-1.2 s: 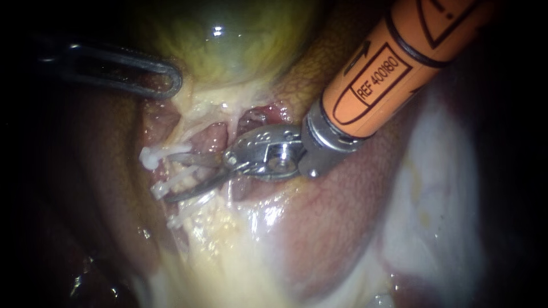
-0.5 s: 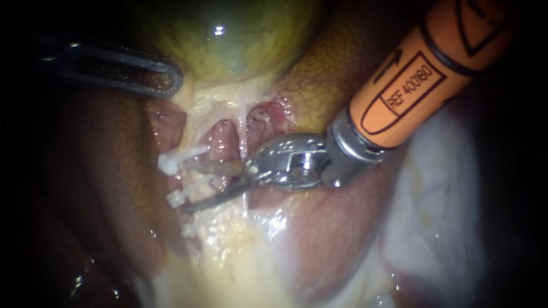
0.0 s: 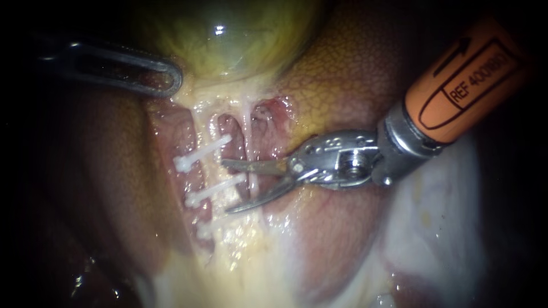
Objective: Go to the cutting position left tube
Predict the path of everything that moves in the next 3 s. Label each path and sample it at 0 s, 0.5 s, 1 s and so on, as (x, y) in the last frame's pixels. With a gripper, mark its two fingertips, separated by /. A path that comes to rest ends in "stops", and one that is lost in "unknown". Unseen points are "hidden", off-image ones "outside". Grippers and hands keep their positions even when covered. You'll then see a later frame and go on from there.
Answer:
right gripper: (222, 162)/(225, 211) (235, 158)/(241, 205) (235, 148)/(244, 192) (223, 151)/(239, 189) (203, 160)/(214, 195) (183, 169)/(189, 202) (171, 174)/(175, 205)

